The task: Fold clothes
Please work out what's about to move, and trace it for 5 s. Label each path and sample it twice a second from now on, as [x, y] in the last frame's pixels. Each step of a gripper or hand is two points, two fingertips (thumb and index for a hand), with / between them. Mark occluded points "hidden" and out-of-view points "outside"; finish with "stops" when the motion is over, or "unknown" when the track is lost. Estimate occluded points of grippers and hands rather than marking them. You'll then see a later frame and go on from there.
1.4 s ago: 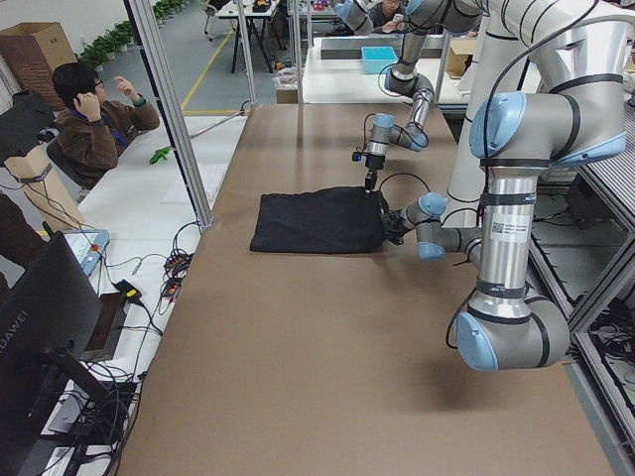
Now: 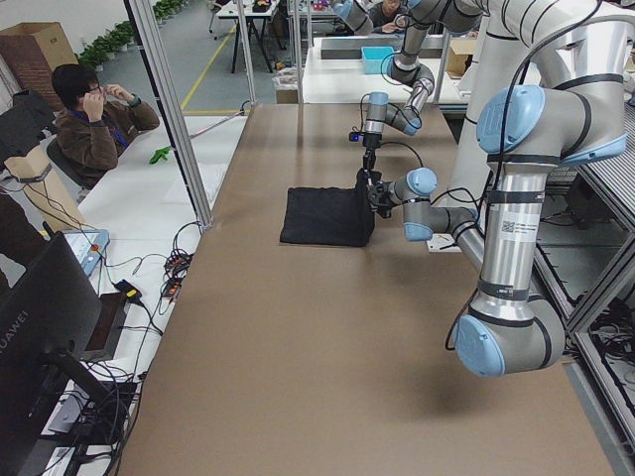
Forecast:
black garment: [330, 214] [322, 216] [315, 216] [309, 216] stops
left gripper: [364, 176]/[367, 176] [341, 183]/[344, 183] [327, 182]/[330, 183] [315, 181]/[318, 182] [310, 180]/[313, 181] [316, 180]/[320, 181] [322, 181]/[327, 182] [320, 194]/[325, 195] [304, 195]/[309, 196] [287, 184]/[292, 184] [282, 162]/[287, 161]
right gripper: [371, 208]/[371, 205] [339, 206]/[339, 203] [318, 209]/[318, 206] [299, 211]/[299, 208] [296, 210]/[296, 207] [288, 221]/[291, 218] [281, 234]/[287, 231] [284, 256]/[291, 253] [286, 261]/[293, 258] [278, 272]/[285, 269] [258, 294]/[265, 291]
hand on the left: [96, 94]/[100, 88] [96, 95]/[100, 89] [99, 98]/[105, 94] [103, 102]/[111, 98] [115, 106]/[124, 105] [115, 104]/[123, 103] [114, 102]/[121, 101] [118, 101]/[122, 96] stops
hand on the right: [107, 93]/[103, 87] [108, 95]/[104, 89] [114, 95]/[110, 89] [119, 96]/[117, 89] [124, 100]/[128, 90] [120, 99]/[121, 90] [115, 97]/[115, 89] [120, 96]/[121, 89] stops

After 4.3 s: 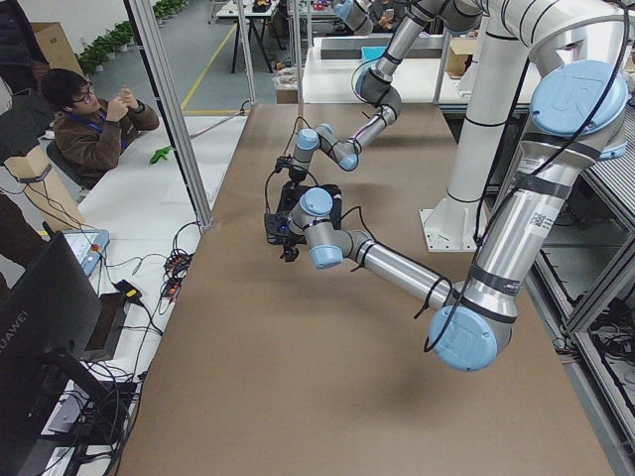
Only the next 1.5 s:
left gripper: [290, 193]/[295, 194] [284, 172]/[289, 171] [279, 150]/[284, 148] [274, 132]/[279, 129]
right gripper: [287, 262]/[294, 259] [267, 284]/[274, 281] [246, 307]/[253, 304] [229, 326]/[236, 323]

